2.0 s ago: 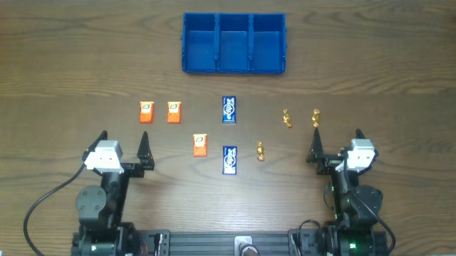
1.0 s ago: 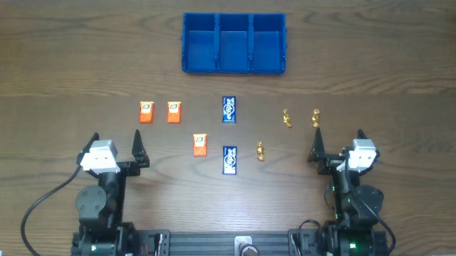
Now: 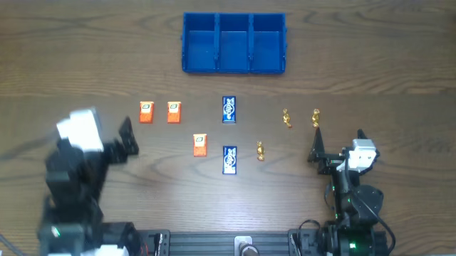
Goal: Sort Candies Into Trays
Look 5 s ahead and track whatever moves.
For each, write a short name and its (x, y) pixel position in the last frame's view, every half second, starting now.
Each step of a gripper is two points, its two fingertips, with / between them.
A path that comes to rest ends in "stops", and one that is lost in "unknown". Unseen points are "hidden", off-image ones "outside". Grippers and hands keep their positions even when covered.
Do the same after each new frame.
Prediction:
orange Tic Tac box: (146, 112) (146, 112) (146, 112) (146, 112) hidden hidden hidden (203, 44) (204, 53) stops
robot's left gripper: (90, 112)/(132, 111) (121, 98)/(154, 97) (135, 104)/(165, 106) (136, 103)/(166, 107) (143, 104)/(156, 106) (142, 83)/(154, 84) outside (202, 29)/(213, 30) (189, 25)/(218, 28) (160, 69)/(192, 71) (164, 106)/(191, 107)

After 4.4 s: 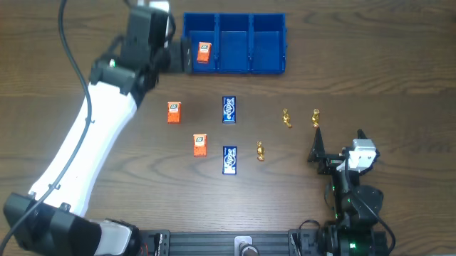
orange Tic Tac box: (174, 112) hidden hidden hidden hidden hidden hidden (192, 57) stops
robot's left gripper: (158, 48)/(193, 50) (163, 103)/(191, 104) (170, 108)/(188, 108) (174, 109)/(184, 109) (174, 80)/(185, 81) (188, 16)/(200, 16) (196, 23)/(207, 23) (190, 23)/(213, 24) outside/(226, 4) (187, 94)/(220, 99) (194, 130)/(221, 132)

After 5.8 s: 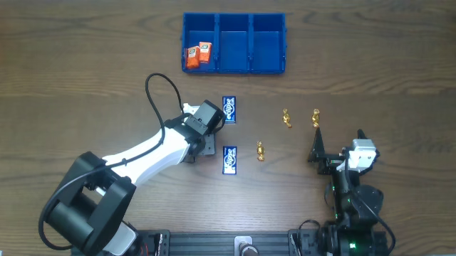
robot's left gripper: (197, 141)/(214, 141) (199, 134)/(211, 134) outside (192, 19)/(205, 19) (195, 25)/(208, 26) (196, 34)/(209, 35) (169, 3)/(207, 4) (74, 78)/(123, 77) (96, 121)/(137, 122) (106, 127)/(145, 129) (107, 127)/(145, 129)

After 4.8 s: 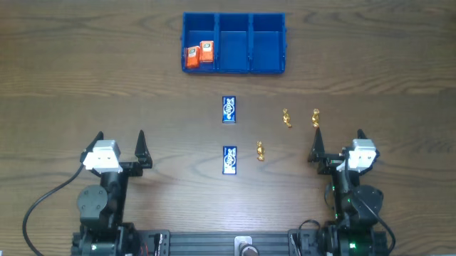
robot's right gripper: (320, 127)/(359, 129) (319, 124)/(357, 125) (306, 97)/(345, 92) (238, 119)/(274, 116) (213, 156)/(248, 152) (212, 157)/(245, 157) (214, 159)/(240, 159) (222, 161)/(233, 161) (225, 153)/(235, 152) (232, 22)/(244, 23) (224, 26)/(235, 26)

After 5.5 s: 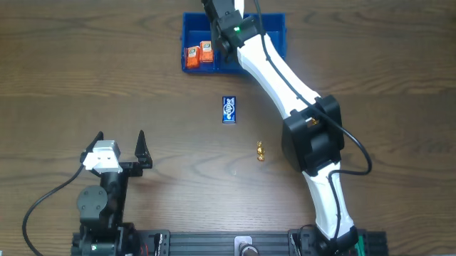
robot's right gripper: (227, 29)/(237, 30) (223, 30)/(245, 31) (211, 44)/(243, 42) (214, 112)/(240, 110) (220, 110)/(243, 110) (219, 107)/(242, 108) (225, 111)/(235, 111) (221, 98)/(232, 99) (231, 6)/(244, 7) (228, 23)/(239, 24) (224, 31)/(244, 32)

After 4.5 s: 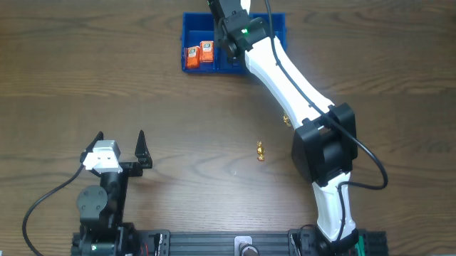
robot's right gripper: (228, 23)/(239, 24) (224, 31)/(244, 32) (230, 35)/(257, 36) (246, 113)/(272, 113) (249, 143)/(272, 143) (250, 146)/(270, 147) (252, 146)/(266, 147) (255, 147)/(262, 148) (252, 128)/(257, 128) (267, 28)/(273, 28) (268, 33)/(273, 33)

